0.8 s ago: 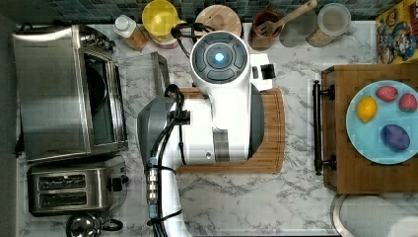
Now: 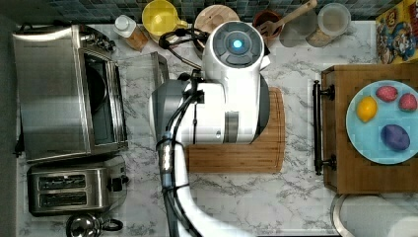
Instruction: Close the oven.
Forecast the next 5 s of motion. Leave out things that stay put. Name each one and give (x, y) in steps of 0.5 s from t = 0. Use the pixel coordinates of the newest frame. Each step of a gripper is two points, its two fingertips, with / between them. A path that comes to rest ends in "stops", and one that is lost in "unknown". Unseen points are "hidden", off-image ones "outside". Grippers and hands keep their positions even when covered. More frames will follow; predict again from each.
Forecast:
white robot arm gripper: (220, 69)/(240, 89) (214, 74)/(234, 92) (208, 80)/(229, 94) (202, 86)/(223, 97) (196, 87)/(217, 97) (191, 86)/(210, 96) (187, 86)/(207, 96) (184, 86)/(204, 95) (182, 85)/(201, 95) (183, 88)/(203, 98) (178, 89)/(198, 99)

